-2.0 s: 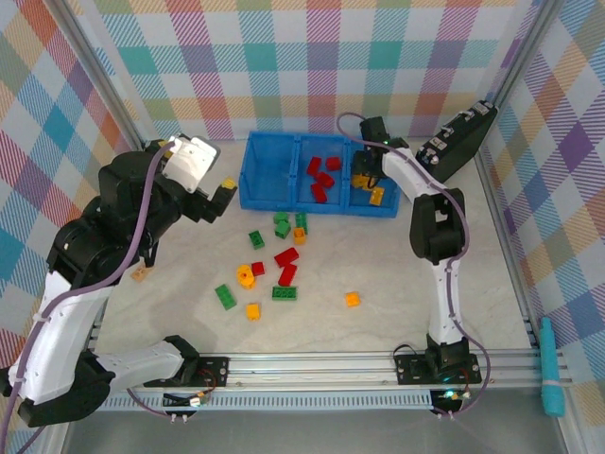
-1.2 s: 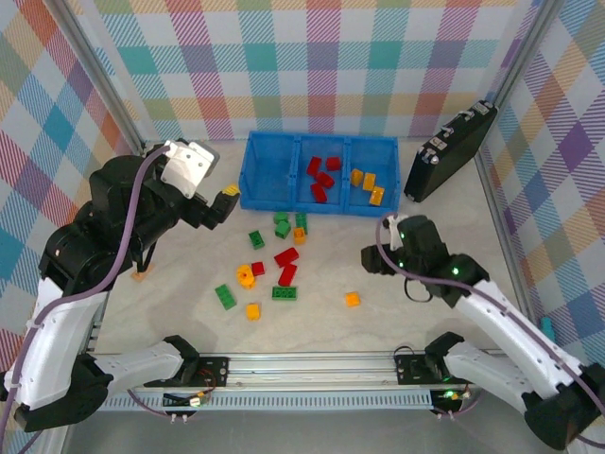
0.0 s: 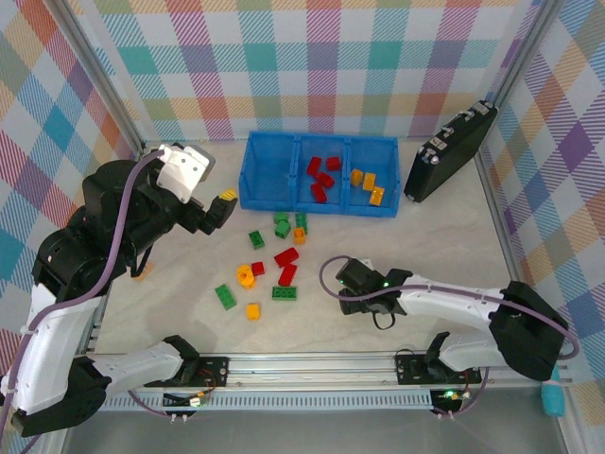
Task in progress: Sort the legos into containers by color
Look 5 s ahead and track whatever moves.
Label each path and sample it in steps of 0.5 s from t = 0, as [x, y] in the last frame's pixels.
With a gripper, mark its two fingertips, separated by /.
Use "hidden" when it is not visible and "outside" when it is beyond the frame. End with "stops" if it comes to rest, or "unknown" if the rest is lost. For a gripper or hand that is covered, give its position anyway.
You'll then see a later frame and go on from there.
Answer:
robot's right gripper: [347, 301]/[369, 296] [348, 298]/[359, 295] [355, 254]/[366, 252] [366, 186]/[376, 186] [360, 176]/[373, 176] [358, 177]/[373, 175] [305, 217]/[326, 213] [285, 234]/[309, 230] [290, 236]/[307, 232] [297, 234]/[308, 232] [332, 180]/[345, 178]

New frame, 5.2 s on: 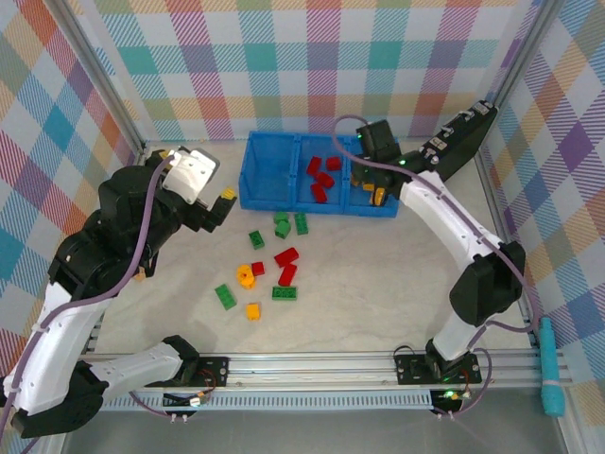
rounded yellow lego piece: [246, 276] [246, 276] [246, 276] [246, 276] [246, 276] [248, 271] [251, 265] [252, 261] stops
robot's left gripper: [183, 159]/[227, 188] [191, 159]/[233, 188] [203, 160]/[244, 187] [193, 231]/[228, 227] [200, 271]/[230, 258] [204, 298]/[230, 286] [219, 294]/[232, 288] [219, 294]/[228, 289] [215, 290]/[224, 286] [244, 183]/[253, 179] [254, 174]/[262, 171]
robot's right gripper: [360, 168]/[373, 167] [364, 174]/[376, 174] [355, 179]/[377, 179] [363, 161]/[399, 150] [357, 110]/[393, 87] [358, 144]/[388, 114] [368, 138]/[403, 106] [356, 149]/[389, 128] [354, 146]/[386, 129] [353, 139]/[385, 125] [354, 138]/[386, 125]

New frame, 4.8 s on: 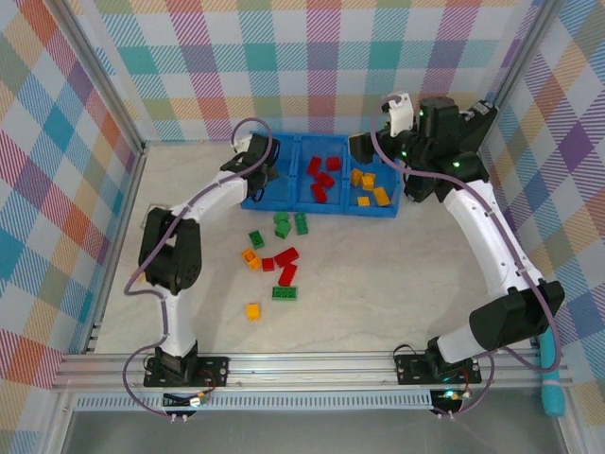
robot's left gripper: [252, 172]/[261, 168] [263, 175]/[270, 172] [253, 161]/[273, 154] [259, 215]/[281, 217] [269, 227]/[288, 232] [275, 231]/[290, 235] [278, 229]/[286, 232] [257, 177]/[267, 178] [255, 168]/[264, 167] [264, 176]/[273, 175] [258, 174]/[273, 172]

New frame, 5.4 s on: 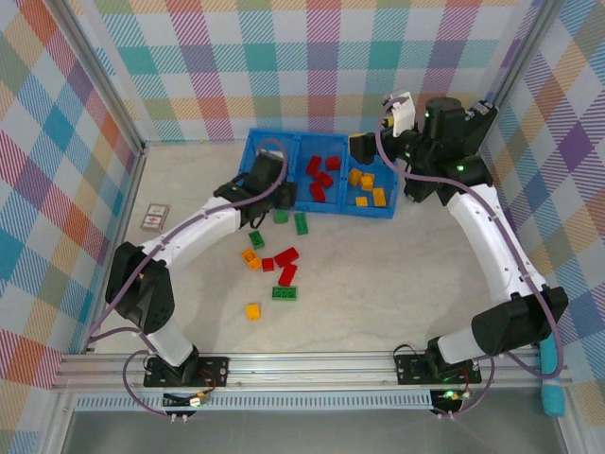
small rounded green brick: [281, 218] hidden hidden hidden hidden hidden hidden hidden hidden hidden [255, 193]
robot's left gripper: [266, 187]/[287, 189] [270, 213]/[293, 219] [264, 213]/[286, 219] [270, 212]/[290, 217] [275, 212]/[286, 215] [264, 204]/[274, 206] [259, 159]/[270, 160] [258, 175]/[272, 175] [254, 160]/[273, 160] [285, 211]/[304, 213] [292, 222]/[310, 224]

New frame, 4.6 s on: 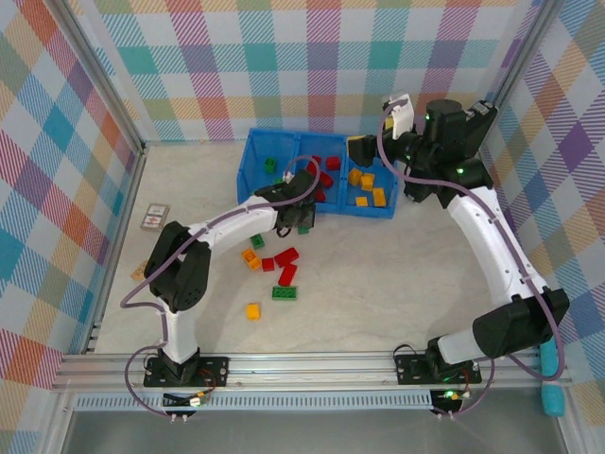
robot's left gripper: [286, 214]/[305, 216] [292, 222]/[311, 224] [294, 225]/[309, 226] [293, 228]/[302, 229] [277, 200]/[287, 200] [256, 168]/[265, 167] [260, 181]/[269, 180] [261, 187]/[270, 186] [258, 175]/[269, 174] [264, 187]/[276, 187] [257, 188]/[273, 188]
robot's right gripper: [350, 140]/[379, 124] [352, 138]/[382, 122] [351, 140]/[381, 124] [351, 141]/[381, 125] [351, 139]/[381, 123] [351, 140]/[381, 123] [351, 140]/[381, 123] [359, 125]/[393, 116] stops

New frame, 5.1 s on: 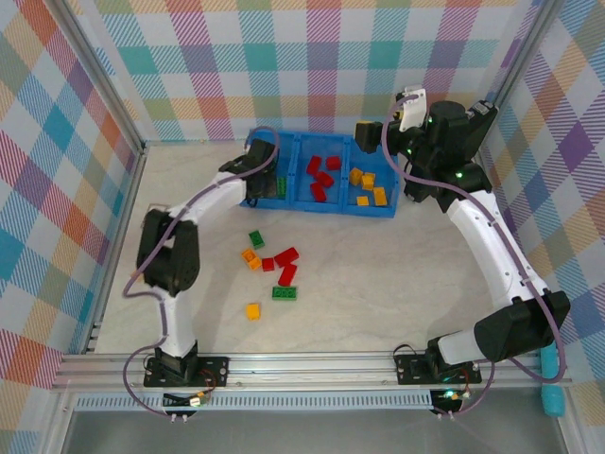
short green brick: [256, 239] [256, 239] [256, 239] hidden hidden hidden hidden hidden [273, 177] stops
robot's left gripper: [251, 187]/[268, 187] [240, 220]/[260, 217] [250, 234]/[268, 231] [252, 241]/[263, 239] [256, 231]/[263, 229] [268, 165]/[276, 164] [262, 176]/[271, 175] [253, 180]/[269, 177] [232, 230]/[252, 231] [236, 257]/[257, 258] [237, 267]/[256, 268]

